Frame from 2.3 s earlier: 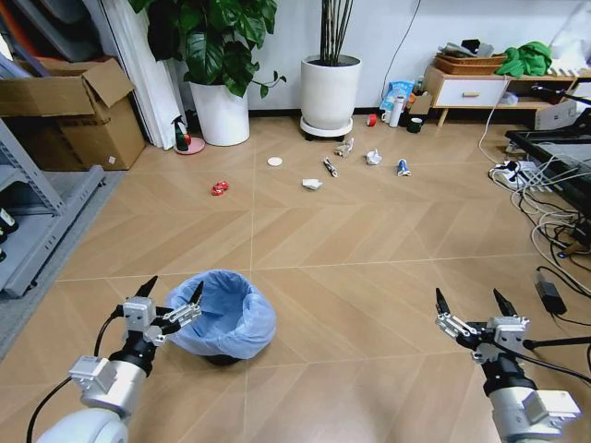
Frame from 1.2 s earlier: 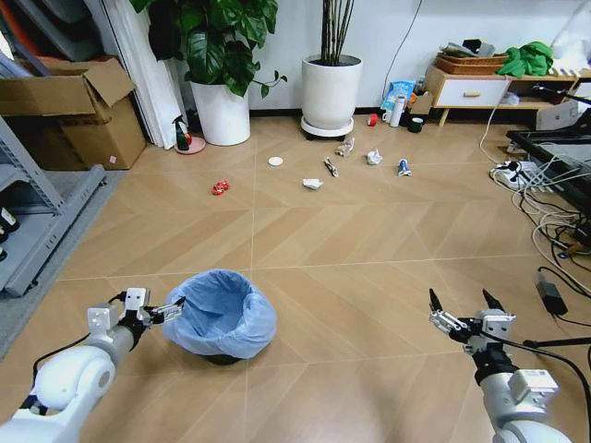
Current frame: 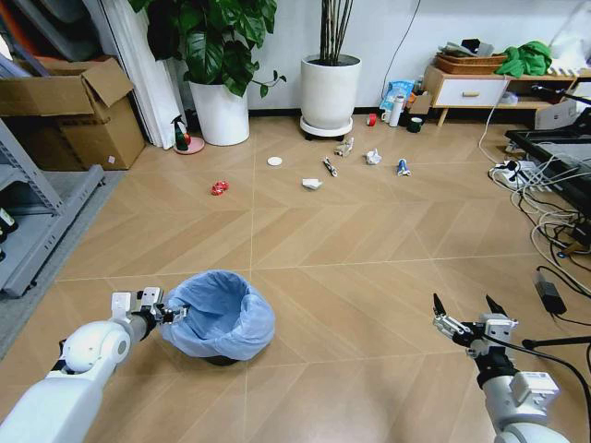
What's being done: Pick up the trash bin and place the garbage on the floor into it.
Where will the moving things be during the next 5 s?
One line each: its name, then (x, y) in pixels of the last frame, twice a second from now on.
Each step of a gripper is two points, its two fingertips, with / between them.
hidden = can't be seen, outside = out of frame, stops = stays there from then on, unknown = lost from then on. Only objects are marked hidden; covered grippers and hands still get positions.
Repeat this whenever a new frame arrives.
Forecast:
trash bin with blue liner: (219, 317) (222, 317) (228, 320) (205, 326) (199, 328) (207, 329) (214, 330) (219, 331) (222, 332) stops
crushed red can: (220, 188) (220, 188) (220, 188) (220, 188) (220, 188) (220, 191) (227, 195) (237, 203) (250, 217) (263, 236) (276, 259)
flat white wrapper: (312, 184) (312, 184) (312, 184) (312, 184) (312, 184) (313, 186) (321, 191) (334, 199) (351, 212) (372, 229) (394, 252)
round white cup lid: (274, 162) (274, 162) (274, 162) (274, 162) (274, 162) (275, 163) (282, 167) (292, 173) (306, 183) (322, 197) (337, 214)
robot's left gripper: (165, 307)/(188, 307) (184, 308)/(190, 308) (191, 306)/(191, 306) (160, 313)/(161, 313) (152, 324)/(152, 324) (161, 321)/(161, 321) (172, 322)/(172, 322) (174, 321)/(174, 321) (177, 321)/(177, 321) stops
robot's right gripper: (483, 297)/(438, 296) (483, 296)/(438, 295) (487, 293)/(442, 291) (497, 280)/(450, 277) (499, 266)/(449, 266) (498, 268)/(449, 268) (497, 270)/(448, 270) (494, 271)/(445, 270) (490, 272)/(442, 271) stops

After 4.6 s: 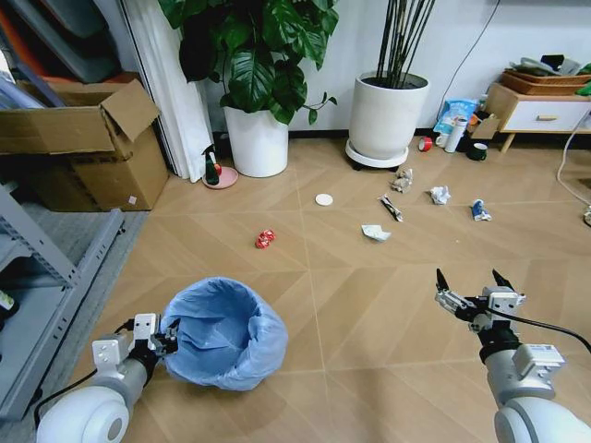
trash bin with blue liner: (223, 334) (225, 333) (226, 332) (227, 333) (228, 335) (224, 334) (218, 329) (212, 324) stops
crushed red can: (265, 239) (279, 264) (293, 287) (298, 309) (304, 331) (310, 354) (312, 362) (312, 361) (312, 361) (312, 362) (311, 369)
flat white wrapper: (375, 233) (399, 257) (422, 279) (435, 299) (448, 320) (462, 339) (467, 346) stops
round white cup lid: (324, 199) (341, 218) (356, 234) (364, 248) (372, 263) (380, 277) stops
robot's left gripper: (178, 322)/(178, 322) (179, 321)/(179, 321) (180, 321)/(180, 321) (181, 322)/(181, 322) (182, 322)/(182, 322) (183, 322)/(183, 322) (170, 316)/(171, 316) (168, 314)/(168, 314) (164, 315)/(165, 315) (169, 315)/(169, 315) (170, 315)/(170, 315)
robot's right gripper: (489, 272)/(441, 272) (489, 272)/(441, 272) (486, 272)/(439, 272) (486, 274)/(439, 274) (483, 274)/(436, 274) (478, 276)/(432, 276) (417, 299)/(384, 306) (352, 327)/(335, 350) (321, 343)/(306, 368) (310, 351)/(295, 374) (310, 351)/(295, 371)

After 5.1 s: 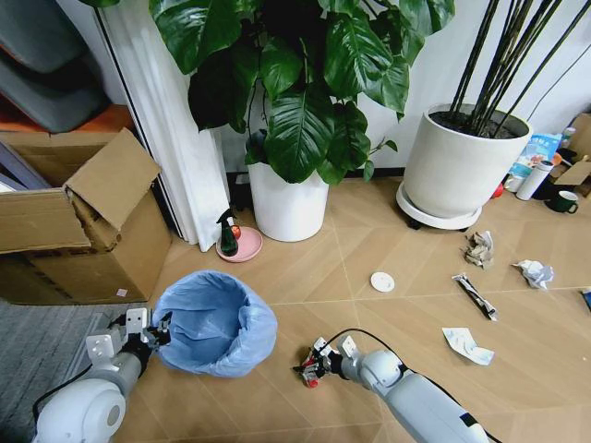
trash bin with blue liner: (214, 324) (217, 326) (218, 326) (222, 327) (226, 328) (228, 329) (229, 330) (230, 330) (231, 331) (232, 333) (234, 335)
crushed red can: (310, 370) (316, 374) (385, 354) (386, 349) (388, 345) (388, 345) (387, 345) (385, 345) (382, 344) (381, 326) (379, 290)
robot's left gripper: (170, 315)/(170, 315) (173, 315)/(173, 315) (173, 315)/(174, 315) (176, 315)/(176, 315) (181, 315)/(182, 315) (182, 316)/(182, 316) (184, 317)/(185, 317) stops
robot's right gripper: (309, 351)/(294, 369) (305, 356)/(299, 364) (306, 362)/(306, 362) (342, 332)/(338, 335) (381, 332)/(369, 348) (411, 337)/(395, 359) (412, 341)/(394, 359) (405, 344)/(391, 357) (393, 352)/(390, 355) (391, 351)/(390, 352) (395, 312)/(394, 313)

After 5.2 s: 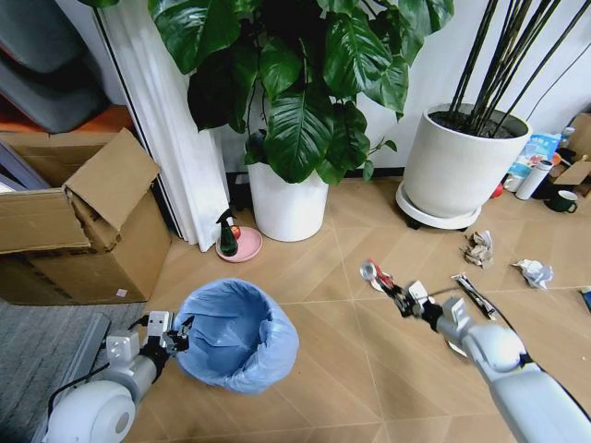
trash bin with blue liner: (235, 336) (247, 331) (259, 325) (262, 321) (253, 317) (248, 321) (247, 328) (250, 331) (252, 334) (253, 337) (255, 338)
crushed red can: (378, 276) (328, 273) (278, 271) (247, 283) (244, 318) (242, 337) (242, 344) (245, 348) (247, 351) stops
flat white wrapper: (466, 345) hidden hidden hidden (466, 345) hidden hidden (419, 348) (410, 360) (426, 402) (431, 415)
round white cup lid: (382, 281) (382, 281) (382, 281) (382, 281) (382, 281) (382, 281) (366, 282) (342, 283) (333, 290) (340, 317) (342, 325)
robot's left gripper: (192, 320)/(192, 320) (205, 312)/(205, 312) (233, 296)/(234, 296) (229, 297)/(229, 297) (225, 294)/(225, 294) (212, 298)/(212, 298) (211, 306)/(211, 306) (212, 308)/(212, 308) (215, 310)/(215, 310) stops
robot's right gripper: (388, 292)/(386, 294) (330, 237)/(328, 238) (271, 264)/(269, 266) (263, 292)/(259, 296) (275, 268)/(258, 284) (367, 254)/(339, 266) (390, 259)/(361, 270) (385, 261)/(356, 272) (382, 265)/(353, 275) (381, 272)/(352, 283) (412, 308)/(392, 330)

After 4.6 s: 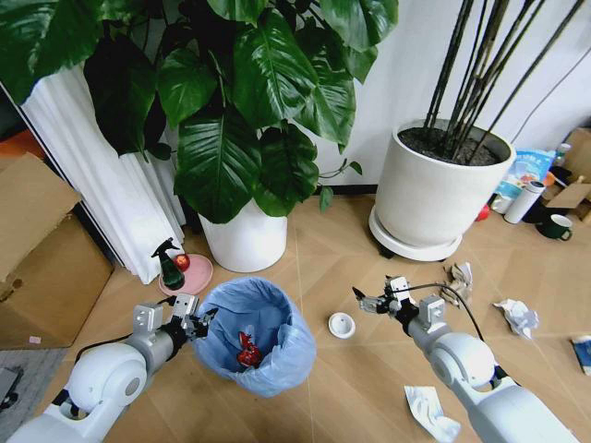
trash bin with blue liner: (254, 337) (255, 339) (256, 340) (257, 340) (257, 341) (258, 341) (259, 341) (261, 342) (268, 338) (278, 332) (288, 325)
crushed red can: (248, 353) (249, 354) (250, 354) (251, 355) (251, 355) (251, 356) (253, 356) (254, 357) (261, 353) (270, 347) (280, 340)
flat white wrapper: (430, 414) (431, 415) (431, 415) (431, 415) (430, 414) (425, 396) (414, 352) (403, 308) (375, 291) (335, 291) (294, 291)
robot's left gripper: (215, 311)/(216, 311) (218, 313)/(218, 313) (216, 314)/(216, 314) (218, 315)/(218, 315) (216, 315)/(217, 315) (217, 315)/(217, 315) (218, 315)/(218, 315) (221, 317)/(222, 317) (236, 310)/(237, 310) (255, 299)/(255, 300) (255, 298)/(255, 298)
robot's right gripper: (383, 277)/(354, 287) (420, 318)/(401, 341) (450, 393)/(431, 417) (447, 398)/(426, 417) (439, 406)/(419, 422) (426, 409)/(416, 417) (417, 404)/(417, 404) (411, 323)/(411, 323) (348, 241)/(348, 241) (284, 266)/(284, 267) (289, 279)/(279, 288)

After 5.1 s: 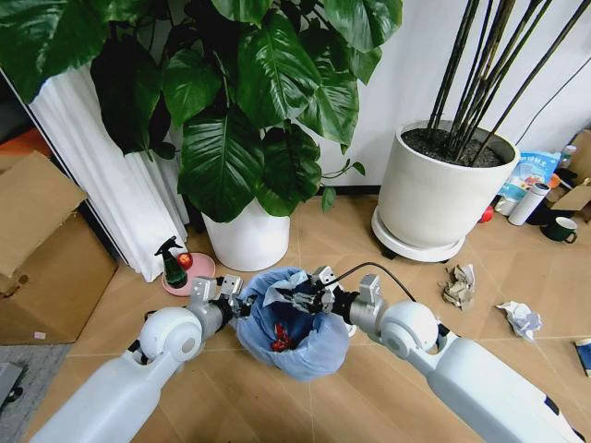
trash bin with blue liner: (290, 324) (279, 321) (269, 318) (260, 316) (259, 318) (258, 320) (259, 320) (259, 321) (258, 323) stops
crushed red can: (282, 339) (271, 335) (261, 332) (253, 330) (251, 332) (249, 333) (250, 333) (250, 334) (250, 336) stops
flat white wrapper: (286, 291) (277, 307) (267, 323) (259, 336) (257, 338) (255, 340) (256, 340) (256, 341) (255, 343) stops
round white cup lid: (343, 325) (343, 325) (343, 325) (343, 325) (345, 324) (346, 324) (353, 330) (355, 332) (353, 339) stops
robot's left gripper: (255, 298)/(255, 298) (250, 296)/(250, 297) (226, 292)/(227, 292) (223, 293)/(223, 293) (219, 295)/(219, 295) (219, 297)/(220, 297) (220, 297)/(220, 298) stops
robot's right gripper: (291, 278)/(279, 289) (305, 266)/(281, 286) (363, 267)/(340, 278) (382, 315)/(361, 324) (358, 309)/(336, 316) (360, 313)/(339, 319) (355, 320)/(345, 322) (350, 324)/(350, 324) (356, 318)/(356, 318) (364, 283)/(364, 284) (374, 304)/(372, 304)

